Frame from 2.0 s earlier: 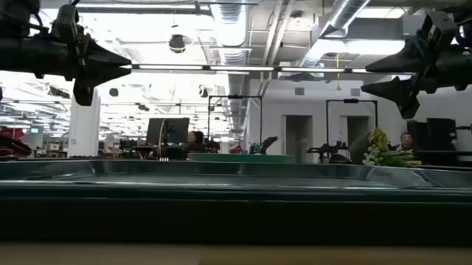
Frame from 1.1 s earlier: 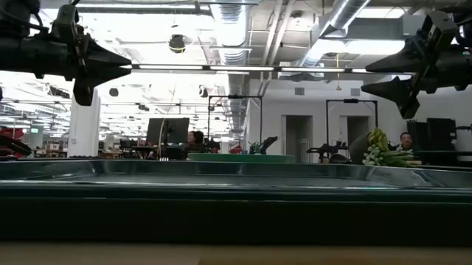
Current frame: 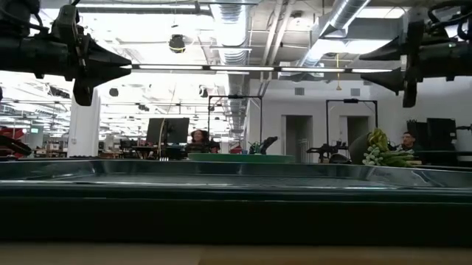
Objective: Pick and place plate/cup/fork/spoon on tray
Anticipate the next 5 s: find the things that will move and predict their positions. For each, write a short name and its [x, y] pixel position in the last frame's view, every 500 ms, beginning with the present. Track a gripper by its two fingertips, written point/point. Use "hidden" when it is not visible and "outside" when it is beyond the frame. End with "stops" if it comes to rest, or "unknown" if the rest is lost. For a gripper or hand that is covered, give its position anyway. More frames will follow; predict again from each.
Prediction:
robot's left gripper: [130, 72]/[130, 65] [130, 69]/[130, 62] [129, 52]/[128, 31] [127, 53]/[130, 35] [138, 72]/[142, 56] [162, 85]/[169, 70] [168, 81]/[175, 63] [167, 81]/[174, 62] [148, 100]/[159, 91] [145, 121]/[158, 117] [155, 118]/[167, 110]
robot's right gripper: [359, 59]/[361, 78] [361, 46]/[360, 68] [333, 9]/[339, 25] [300, 36]/[313, 44] [331, 74]/[349, 78] [370, 79]/[389, 78] [370, 85]/[388, 82] [356, 85]/[372, 84] [360, 101]/[378, 101] [343, 99]/[361, 100] [323, 98]/[340, 101]

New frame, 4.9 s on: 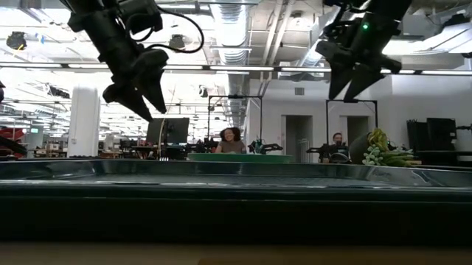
metal spoon with orange handle: hidden hidden hidden hidden hidden hidden hidden hidden hidden [169, 121] [190, 49]
metal fork with orange handle: [163, 160] [163, 160] [163, 160] [163, 160] [163, 160] [163, 160] [163, 160] [163, 160] [172, 160] stops
robot's left gripper: [153, 119]/[165, 112] [154, 119]/[166, 110] [143, 123]/[158, 116] [128, 126]/[146, 121] [127, 144]/[148, 138] [135, 151]/[155, 144] [141, 169]/[162, 162] [147, 172]/[157, 169] [155, 168]/[155, 167] [166, 148]/[166, 148] [206, 37]/[206, 37]
robot's right gripper: [327, 98]/[344, 100] [322, 97]/[339, 101] [308, 88]/[324, 94] [303, 84]/[318, 91] [299, 82]/[314, 89] [297, 82]/[313, 89] [297, 82]/[312, 89] [297, 81]/[312, 89] [297, 81]/[312, 88] [296, 81]/[311, 88] [263, 30]/[272, 38]

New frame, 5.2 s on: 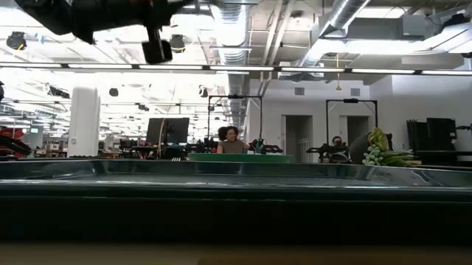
metal spoon with orange handle: [204, 1] hidden hidden hidden hidden hidden hidden hidden [249, 44] [286, 66] [266, 80]
robot's left gripper: outside outside outside outside outside outside outside outside outside [193, 39]/[196, 18] [159, 2]/outside
robot's right gripper: outside outside outside outside outside outside outside outside [273, 39]/[273, 39] [301, 74]/[301, 74] [294, 83]/[294, 83]

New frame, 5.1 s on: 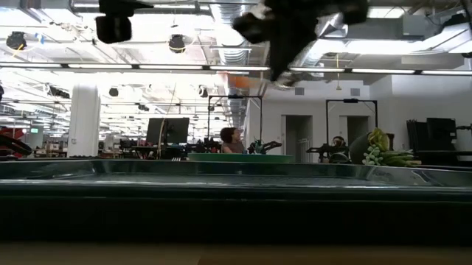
metal spoon with orange handle: [258, 82] [144, 105] [112, 160] [80, 154] [110, 168] [95, 170] stops
robot's left gripper: [152, 5]/outside [134, 19]/[136, 3] [137, 23]/[139, 8] [137, 23]/[139, 8] [138, 25]/[141, 11] [138, 28]/[141, 14] [130, 61]/[134, 49] [127, 85]/[130, 74] [106, 133]/[108, 126] [110, 164]/[111, 159] [101, 174]/[101, 168]
robot's right gripper: [274, 78]/[273, 78] [186, 93]/[185, 92] [155, 129]/[154, 129] [135, 129]/[132, 127] [129, 139]/[120, 134] [148, 119]/[137, 120] [266, 74]/[256, 86] outside outside outside outside

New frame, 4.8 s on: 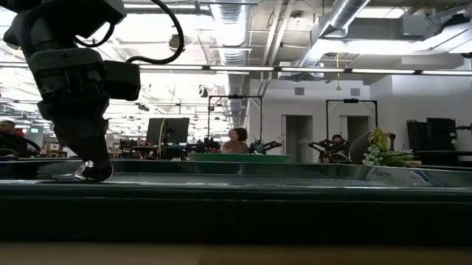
robot's left gripper: [105, 172]/[105, 167] [97, 172]/[97, 170] [98, 170]/[98, 170] [103, 170]/[103, 170] [103, 171]/[103, 170] [111, 167]/[109, 161] [160, 124]/[166, 121] [157, 134]/[172, 133] [156, 162]/[176, 165] [158, 170]/[165, 170] [161, 168]/[161, 168]
robot's right gripper: outside outside outside outside outside outside [369, 2]/[366, 9] [360, 32]/[359, 37] [362, 30]/[360, 35] [361, 30]/[360, 35] [358, 27]/[357, 32]

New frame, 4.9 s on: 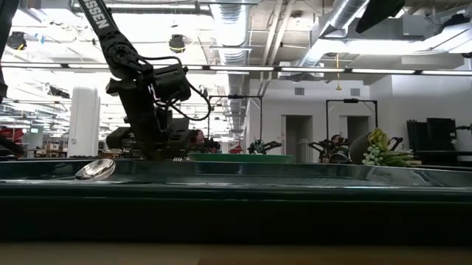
metal fork with orange handle: [176, 160] [165, 145] [169, 111] [172, 77] [142, 98] [116, 139] [119, 164] [126, 173] [130, 174] [139, 175] [141, 175]
robot's left gripper: [160, 169]/[161, 169] [172, 145]/[172, 145] [184, 105]/[184, 105] [207, 68]/[207, 68] [152, 117]/[153, 117] [146, 143]/[148, 143] [134, 169]/[136, 169] [129, 178]/[132, 178] [132, 181]/[135, 180] [120, 172]/[147, 169] [150, 60]/[181, 54]
robot's right gripper: [359, 27]/[357, 32] [358, 27]/[357, 32] [353, 22]/[352, 28] [352, 20]/[352, 27] [361, 9]/[358, 17] [359, 2]/[357, 11] [358, 1]/[356, 10] [358, 1]/[356, 10] [358, 1]/[356, 10] [358, 1]/[356, 10] [335, 19]/[340, 26]

